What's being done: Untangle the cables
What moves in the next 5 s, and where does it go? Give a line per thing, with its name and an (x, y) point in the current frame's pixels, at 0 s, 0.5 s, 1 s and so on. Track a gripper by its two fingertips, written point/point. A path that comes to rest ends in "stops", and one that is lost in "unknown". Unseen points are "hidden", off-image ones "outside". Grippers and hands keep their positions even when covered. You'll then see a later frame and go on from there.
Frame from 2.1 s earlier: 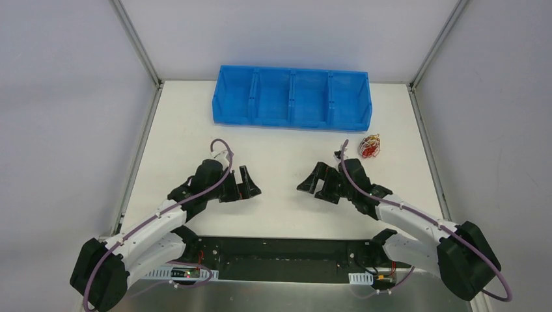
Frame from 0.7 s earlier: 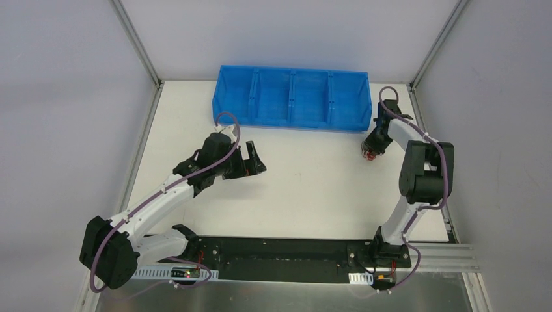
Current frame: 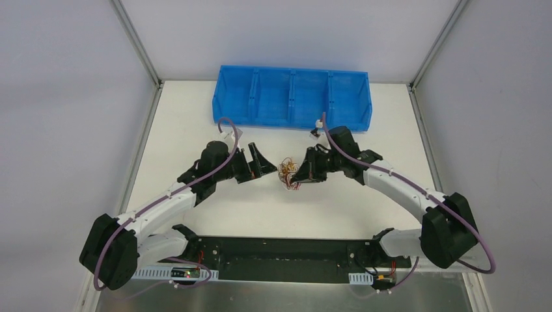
red cable: (291, 178) (283, 181) (307, 167) (339, 167) (333, 172) (304, 171) (281, 165) (263, 156) (257, 154) (269, 160) (308, 164)
white cable: (288, 172) (280, 178) (303, 165) (334, 165) (328, 170) (298, 170) (276, 163) (260, 154) (254, 152) (266, 158) (244, 143)
white cable: (289, 174) (281, 179) (305, 167) (336, 167) (329, 172) (300, 172) (280, 168) (266, 163) (260, 162) (268, 167) (284, 173)
yellow cable: (287, 168) (277, 174) (295, 161) (326, 161) (315, 169) (281, 175) (268, 173) (262, 168) (257, 165) (261, 171) (268, 172)
dark brown cable: (288, 173) (274, 178) (272, 169) (269, 169) (266, 173) (259, 178) (251, 180) (250, 177) (246, 175) (244, 178) (255, 178)
robot's left gripper: (261, 174)/(276, 168) (271, 172)/(271, 171) (234, 165)/(234, 165) (199, 168)/(199, 167) (194, 166)/(194, 165) (236, 164)/(249, 152) (283, 170)/(287, 169) (258, 151)/(258, 151) (249, 151)/(250, 150) (271, 156)/(271, 156) (242, 141)/(242, 140)
robot's right gripper: (292, 181)/(292, 181) (281, 188)/(281, 188) (316, 165)/(317, 165) (360, 168)/(360, 168) (359, 169)/(359, 169) (310, 169)/(310, 169) (289, 166)/(291, 167) (312, 158)/(312, 158) (300, 158)/(312, 167) (272, 153)/(272, 153) (322, 150)/(322, 150)

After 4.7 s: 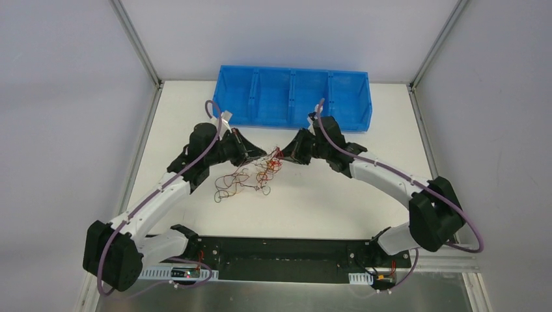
red cable: (273, 160) (325, 165) (341, 166) (330, 169) (323, 178) stops
white cable: (269, 159) (231, 134) (219, 138) (233, 149) (260, 147) (269, 150) (280, 149) (278, 154) (264, 142) (249, 122) (241, 111)
white cable: (270, 167) (291, 176) (302, 179) (306, 177) stops
yellow cable: (262, 172) (271, 172) (276, 171) stops
dark brown cable: (244, 179) (260, 177) (267, 175) stops
robot's left gripper: (265, 152)/(265, 151) (222, 134)/(222, 134) (196, 130)/(196, 130) (217, 144)/(217, 144) (251, 141)/(251, 141) (260, 145)/(260, 145) (231, 140)/(237, 132) (267, 157)/(273, 152) (250, 142)/(251, 142) (234, 115)/(234, 115) (218, 88)/(218, 88)
robot's right gripper: (278, 155)/(278, 155) (350, 149)/(350, 149) (373, 161)/(373, 161) (345, 149)/(348, 153) (288, 152)/(303, 162) (270, 150)/(270, 150) (292, 147)/(292, 148) (272, 163)/(272, 163) (280, 155)/(282, 155) (289, 152)/(304, 159) (308, 150)/(324, 159)

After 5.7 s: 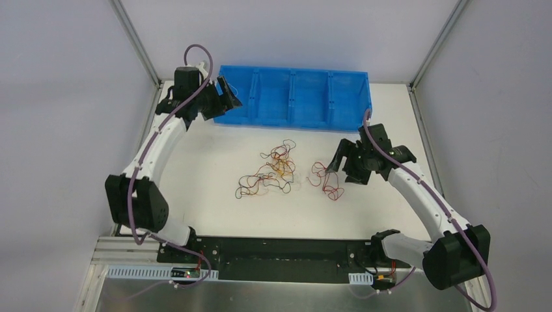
red cable: (326, 180) (326, 180) (316, 180) (306, 166) (308, 161) (310, 157) (279, 158) (269, 161) (275, 126) (271, 97) (271, 104)
robot's left gripper: (225, 111)/(242, 104) (246, 151)/(263, 145) (249, 150)/(265, 144) (269, 146)/(282, 143) (292, 161)/(307, 158) (284, 166)/(284, 166) (253, 164)/(253, 164) (254, 138)/(255, 138) (255, 86)/(256, 86) (264, 64)/(264, 64) (260, 79)/(272, 74)
robot's right gripper: (327, 171)/(345, 179) (328, 187)/(343, 192) (327, 186)/(327, 186) (321, 160)/(321, 160) (317, 154)/(317, 154) (335, 135)/(335, 135) (354, 124)/(354, 124) (329, 145)/(343, 152) (321, 148)/(337, 156) (323, 149)/(343, 158) (323, 156)/(343, 164)

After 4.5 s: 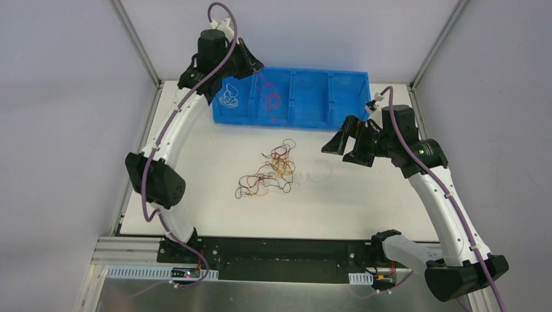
white cable: (311, 174) (311, 174) (311, 174) (311, 174) (312, 175) (321, 181) (317, 170) (331, 158) (347, 148) (366, 143) (354, 157)
yellow cable: (278, 170) (278, 170) (278, 170) (278, 170) (278, 170) (285, 171) (290, 170) (284, 167) (271, 165) (249, 163) (247, 167)
dark brown cable: (267, 174) (267, 174) (267, 174) (267, 174) (268, 174) (277, 176) (286, 175) (288, 170) (289, 165) (286, 162) (282, 171)
robot's left gripper: (263, 65)/(264, 65) (260, 77)/(272, 73) (240, 98)/(257, 92) (237, 131)/(254, 124) (238, 133)/(254, 126) (241, 140)/(257, 133) (274, 162)/(292, 155) (295, 174)/(298, 172) (256, 172)/(257, 172) (232, 174)/(232, 173) (227, 171)/(242, 161)
robot's right gripper: (323, 149)/(343, 157) (323, 156)/(343, 163) (322, 170)/(344, 175) (306, 171)/(328, 173) (298, 177)/(315, 179) (318, 174)/(318, 174) (315, 163)/(315, 163) (316, 159)/(316, 159) (362, 140)/(362, 140) (379, 134)/(380, 134) (360, 156)/(360, 156)

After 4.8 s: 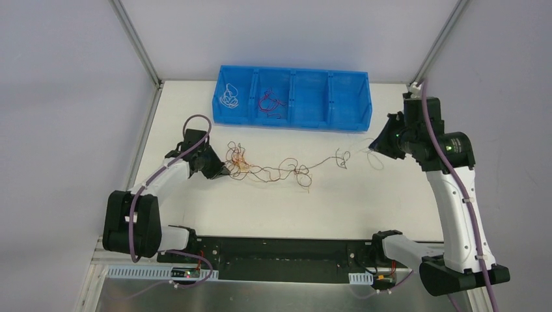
white cable: (362, 153) (338, 165) (321, 172) (319, 172) (317, 172) (318, 170) (324, 158) (328, 152) (328, 149) (330, 145) (368, 134)
yellow cable: (246, 166) (251, 169) (254, 172) (257, 172) (261, 173) (260, 173) hidden (258, 173) hidden hidden (264, 165)
dark brown cable: (282, 168) (280, 176) (279, 181) (280, 181) (282, 181) (281, 180) (285, 176) (291, 173) (291, 172) (289, 171) (294, 162)
robot's left gripper: (228, 172)/(230, 171) (258, 150)/(276, 150) (290, 170)/(304, 176) (297, 175)/(307, 181) (309, 185)/(309, 185) (294, 179)/(294, 180) (273, 183)/(275, 185) (264, 181)/(277, 196) (294, 168)/(304, 184) (299, 176)/(300, 177) (245, 175)/(246, 175)
robot's right gripper: (372, 146)/(372, 146) (341, 163)/(341, 163) (326, 165)/(326, 165) (324, 165)/(324, 165) (325, 163)/(325, 163) (328, 164)/(328, 164) (341, 145)/(341, 145) (340, 140)/(340, 140) (335, 139)/(335, 139) (342, 133)/(342, 133) (386, 124)/(386, 124)

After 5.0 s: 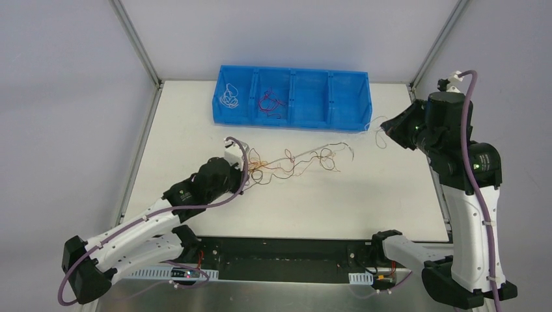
white cable: (369, 134) (358, 134) (346, 134) (344, 131) (351, 121) (359, 115) (406, 114) (361, 125) (325, 145) (310, 162) (303, 177)
yellow cable: (264, 165) (263, 167) (262, 169) hidden (278, 173) (260, 170) (246, 174) (243, 178) stops
dark brown cable: (294, 162) (292, 166) (290, 169) (288, 167) (279, 170) (263, 171) (253, 176) (247, 178) stops
robot's left gripper: (248, 174)/(248, 175) (226, 181)/(227, 182) (263, 163)/(278, 174) (316, 157)/(327, 172) (299, 182)/(300, 182) (248, 181)/(249, 181) (226, 190)/(226, 190) (229, 161)/(251, 165) (276, 138)/(292, 152) (301, 149)/(315, 165) (274, 135)/(291, 155)
robot's right gripper: (385, 124)/(385, 124) (397, 122)/(397, 122) (367, 121)/(367, 121) (359, 120)/(359, 120) (379, 99)/(379, 99) (403, 92)/(403, 92) (448, 100)/(448, 100) (385, 116)/(385, 116) (337, 130)/(337, 130) (315, 144)/(316, 144) (314, 149)/(314, 149)

